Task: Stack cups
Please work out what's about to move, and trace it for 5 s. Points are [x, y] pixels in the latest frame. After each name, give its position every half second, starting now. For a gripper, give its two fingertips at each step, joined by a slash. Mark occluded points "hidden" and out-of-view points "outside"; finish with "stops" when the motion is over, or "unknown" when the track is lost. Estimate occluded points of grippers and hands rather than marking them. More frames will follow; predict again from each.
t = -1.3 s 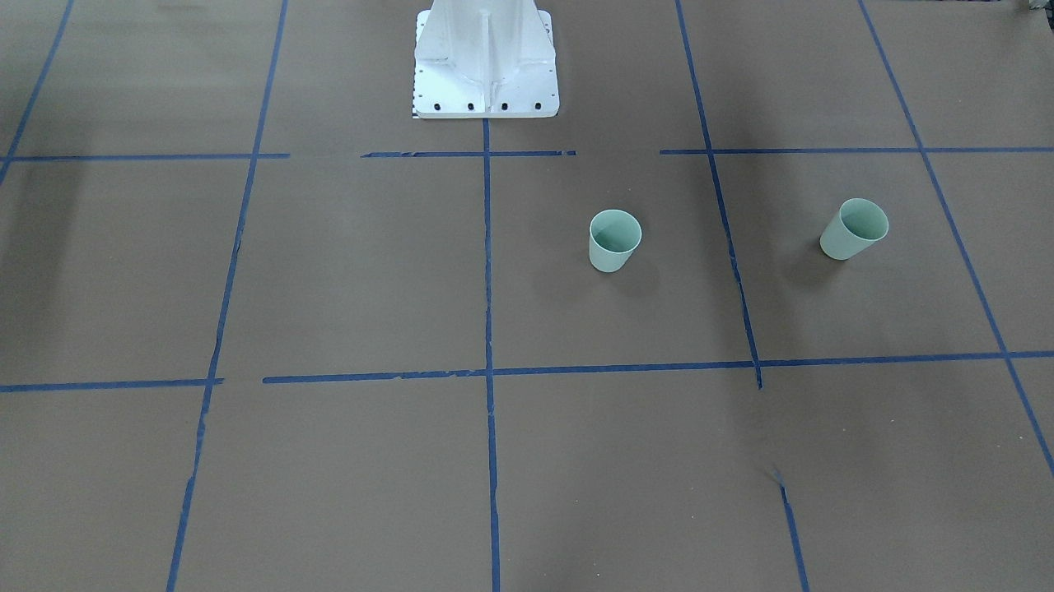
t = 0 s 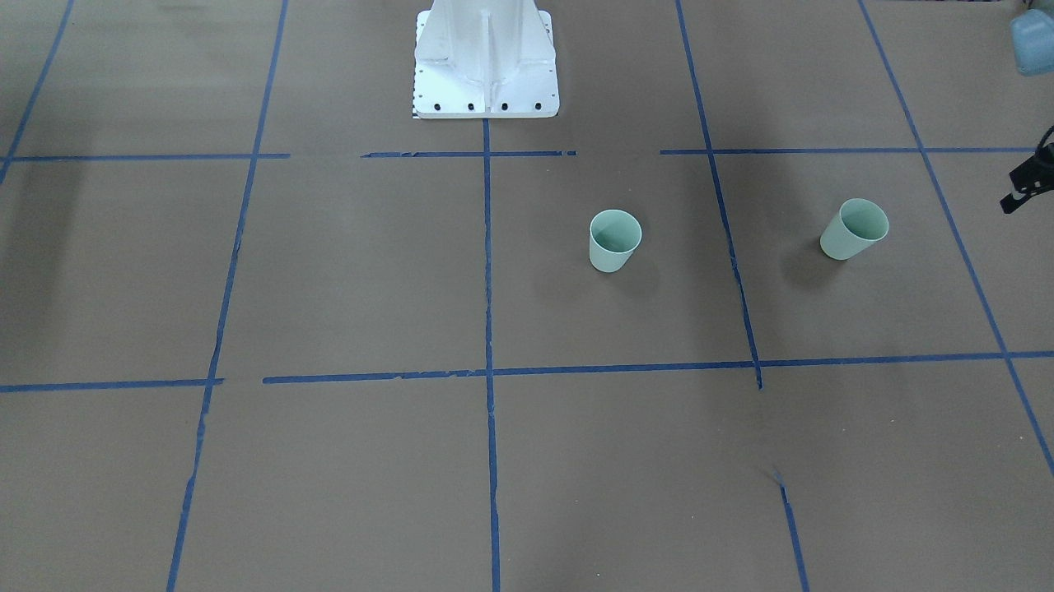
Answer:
mint green cup: [853, 229] [853, 229] [853, 229] [852, 227] [844, 220] [836, 212] [820, 207] [733, 206] [665, 207] [632, 210] [624, 218]
robot's left gripper: outside/[1003, 210] [950, 237]/[897, 232] [925, 238]/[873, 236] [907, 229]/[864, 226] [875, 222]/[862, 221] [859, 213]/[857, 213] [848, 200]/[846, 200] [766, 200]/[764, 200] [667, 192]/[665, 192] [650, 201]/[648, 202] [656, 204]/[644, 207]

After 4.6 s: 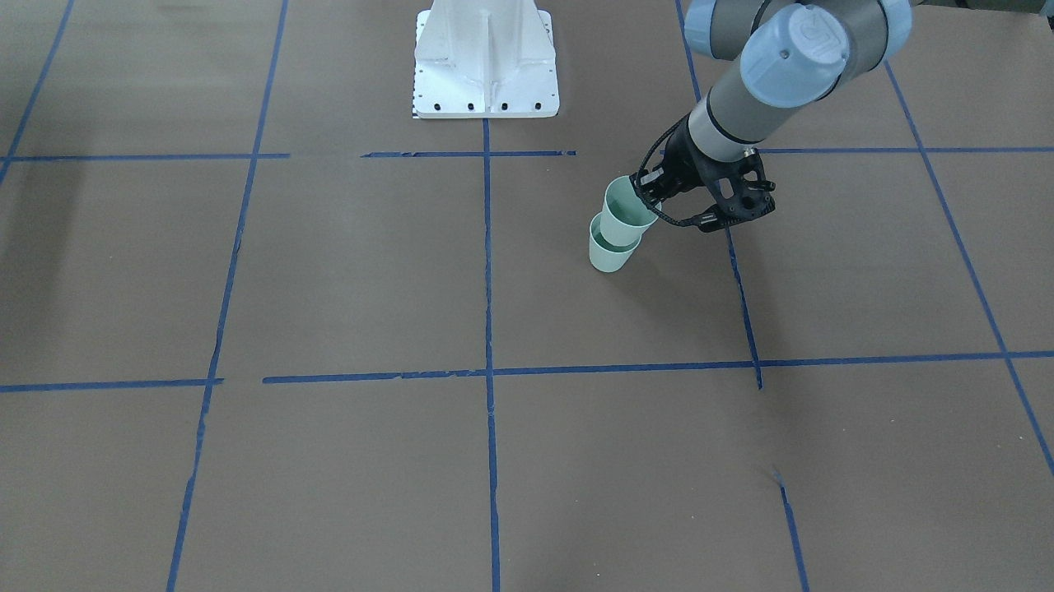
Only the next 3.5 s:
mint green cup: [627, 211] [624, 219] [621, 228] stops
robot's left gripper: [650, 202]/[649, 203] [658, 203]/[642, 207] [683, 191]/[630, 206] [792, 209]/[735, 211] [1016, 207]/[952, 197] outside outside outside

